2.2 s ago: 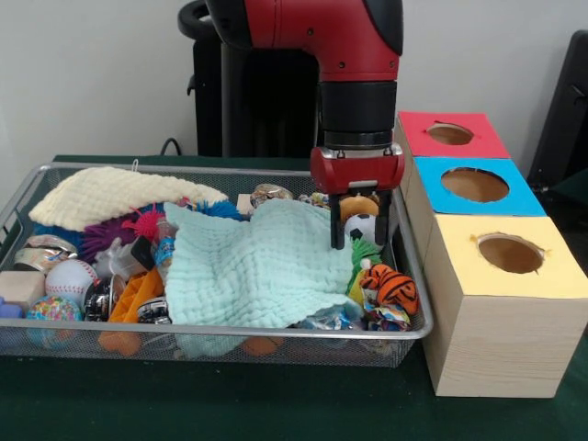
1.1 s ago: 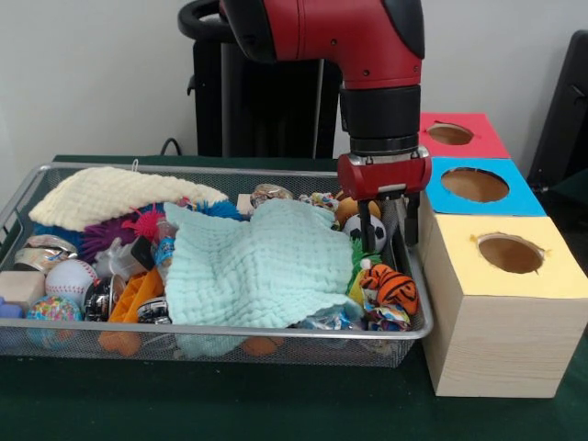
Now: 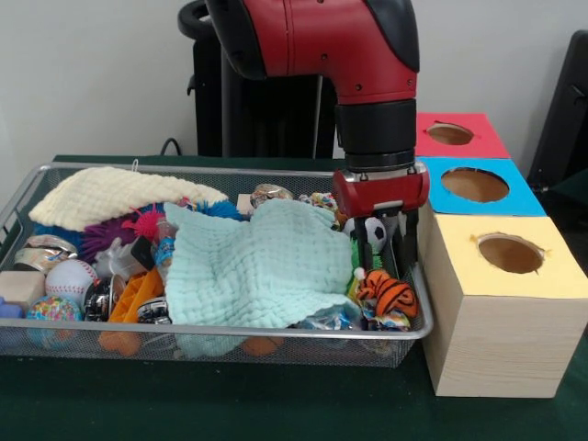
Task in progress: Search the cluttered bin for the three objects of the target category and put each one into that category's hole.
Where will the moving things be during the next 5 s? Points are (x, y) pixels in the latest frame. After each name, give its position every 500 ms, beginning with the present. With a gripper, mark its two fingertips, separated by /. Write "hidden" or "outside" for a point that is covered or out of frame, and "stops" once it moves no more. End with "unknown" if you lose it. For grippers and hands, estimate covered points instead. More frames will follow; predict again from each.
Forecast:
gripper: (403, 262)/(372, 268) (394, 274)/(362, 280) (394, 276)/(362, 282) (395, 275)/(362, 281) (391, 261)/(358, 267) (386, 252)/(353, 257) (396, 255)/(362, 262) (422, 260)/(391, 270) (423, 262)/(394, 273) (424, 269)/(395, 281) (422, 276)/(392, 289)

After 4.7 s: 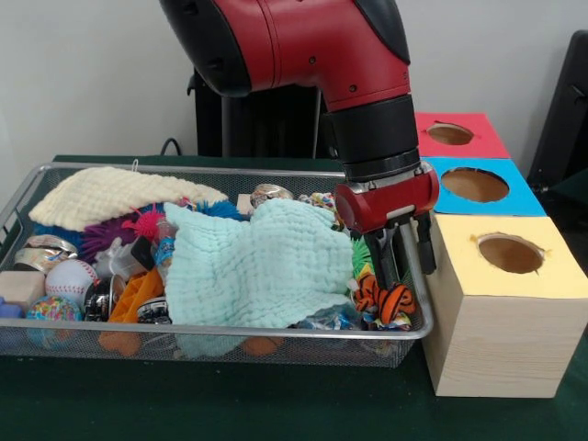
gripper: (424, 271)/(394, 283) (420, 276)/(391, 290) (412, 276)/(382, 290) (401, 276)/(371, 290) (394, 276)/(364, 290) (398, 273)/(369, 287) (412, 261)/(386, 276) (414, 256)/(391, 272) (414, 256)/(391, 272) (415, 255)/(392, 271) (418, 254)/(395, 270)

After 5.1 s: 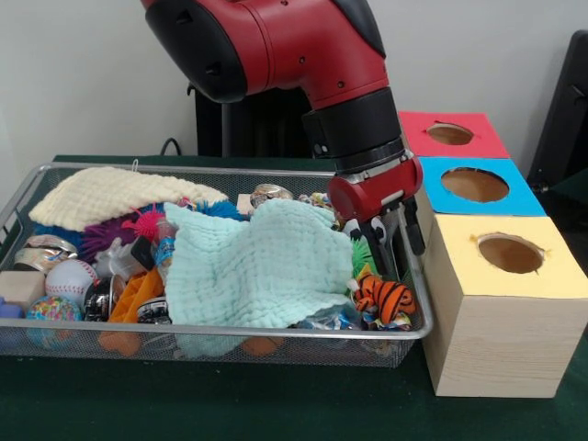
gripper: (417, 254)/(394, 269) (407, 256)/(382, 271) (404, 258)/(380, 273) (406, 258)/(381, 274) (407, 258)/(383, 274) (407, 258)/(383, 273) (406, 257)/(381, 272) (410, 257)/(386, 272) (417, 259)/(393, 274) (412, 264)/(388, 279) (411, 264)/(387, 279)

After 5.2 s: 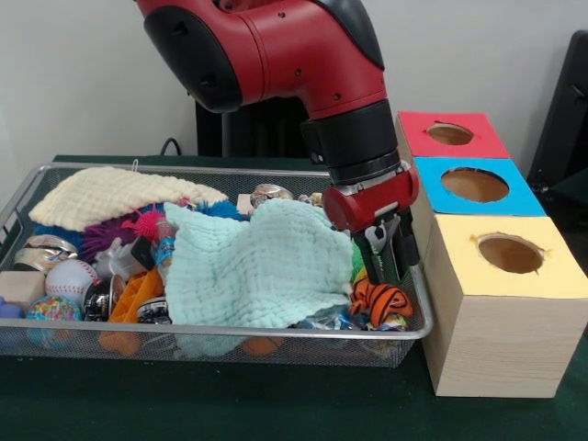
gripper: (411, 265)/(386, 279) (409, 271)/(383, 286) (397, 284)/(368, 298) (390, 286)/(361, 301) (378, 288)/(348, 302) (379, 286)/(349, 300) (385, 276)/(357, 290) (389, 268)/(363, 283) (415, 270)/(389, 285) (429, 271)/(401, 286) (430, 274)/(401, 288)

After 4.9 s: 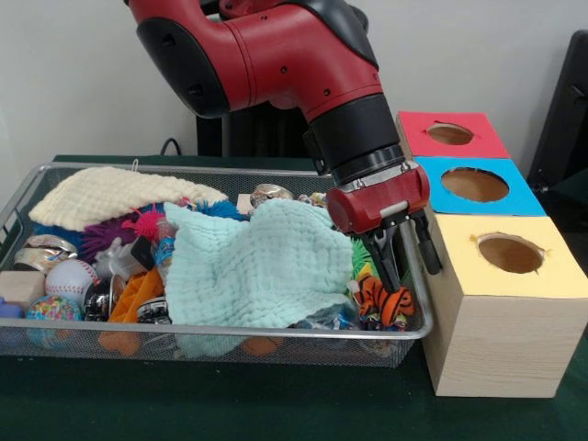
orange striped plush tiger: (384, 300) (384, 300) (384, 300) (384, 300) (384, 300) (384, 301) (382, 303) (375, 304) stops
gripper: (432, 273)/(403, 287) (426, 274)/(397, 288) (415, 273)/(387, 286) (404, 272)/(376, 285) (399, 272)/(372, 284) (407, 271)/(380, 284) (404, 274)/(377, 287) (390, 279)/(363, 292) (384, 282)/(358, 295) (386, 284)/(359, 297) (383, 287)/(362, 297)

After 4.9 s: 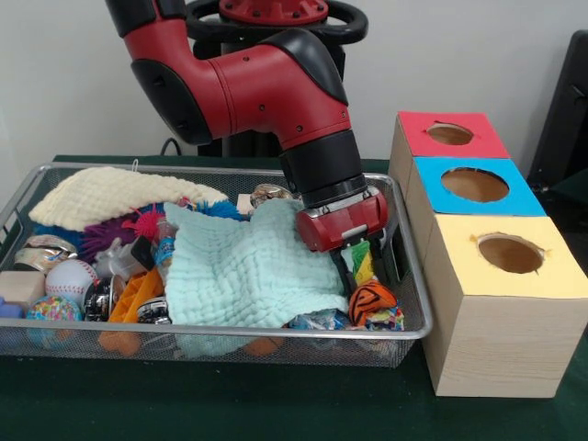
orange striped plush tiger: (372, 302) (375, 301) (375, 290) (376, 267) (350, 218) (333, 169) (331, 116) (349, 77) (401, 75) (430, 83) (433, 103)
gripper: (384, 286)/(361, 297) (376, 292)/(374, 292) (376, 291)/(374, 291) (378, 265)/(376, 266) (348, 201)/(346, 202) (335, 161)/(333, 162) (334, 98)/(331, 99) (352, 69)/(350, 69) (406, 69)/(404, 69) (430, 77)/(428, 78) (431, 97)/(429, 98)

